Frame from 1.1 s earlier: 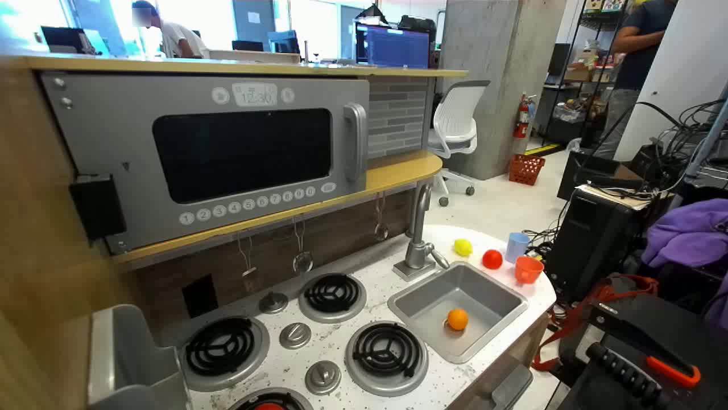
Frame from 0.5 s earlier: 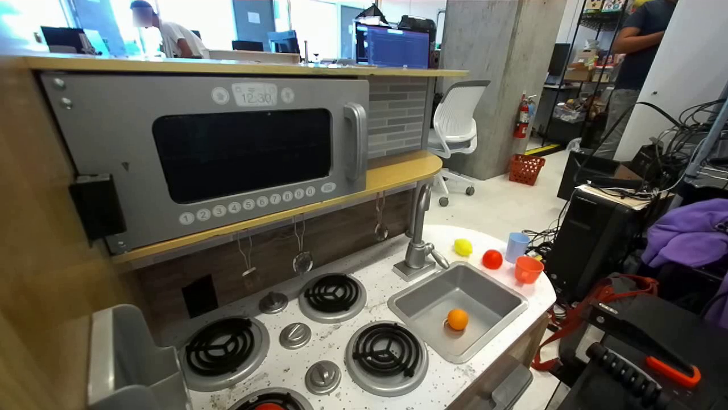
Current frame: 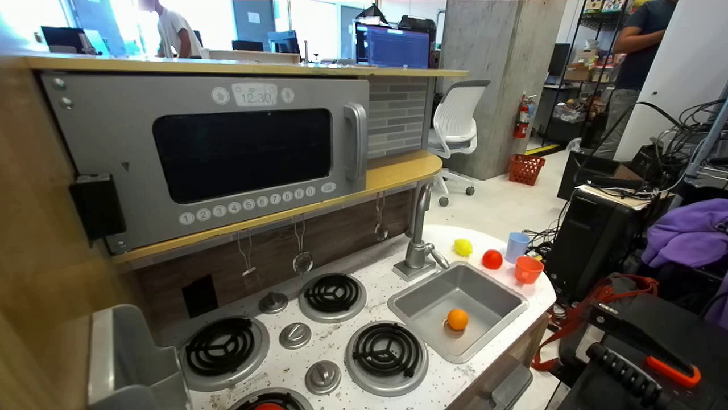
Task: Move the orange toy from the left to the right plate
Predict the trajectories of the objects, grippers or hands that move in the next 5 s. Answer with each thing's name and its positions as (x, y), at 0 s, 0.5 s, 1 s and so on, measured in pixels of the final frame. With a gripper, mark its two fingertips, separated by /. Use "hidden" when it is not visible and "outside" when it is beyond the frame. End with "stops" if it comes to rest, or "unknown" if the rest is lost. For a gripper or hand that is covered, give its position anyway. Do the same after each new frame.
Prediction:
gripper: outside outside (451, 133)/(392, 187) (402, 196)/(375, 264) (350, 241)/(336, 314) (316, 323)/(306, 407) (319, 348)/outside (301, 383)/outside (277, 381)/outside (269, 405)/outside (273, 408)/outside

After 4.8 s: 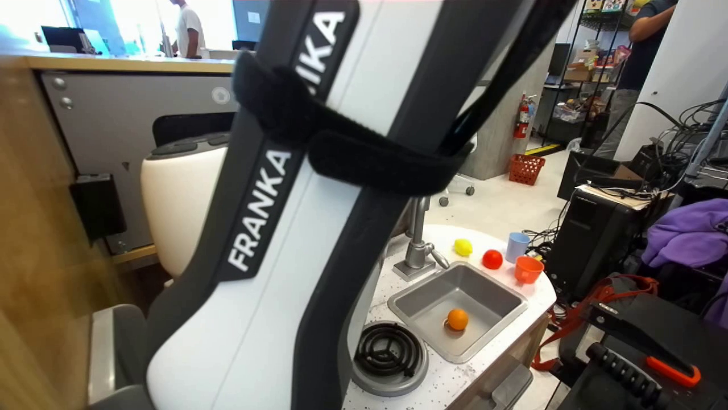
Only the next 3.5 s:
red-orange toy fruit: hidden hidden (397, 370) (412, 351) (399, 345) (389, 343) stops
gripper: (269, 406)/outside (299, 409)/outside (380, 363)/(374, 393) (416, 338)/(406, 360) (401, 333)/(388, 352) (392, 330)/(373, 356) (416, 325)/(388, 365) (483, 310)/(449, 342)

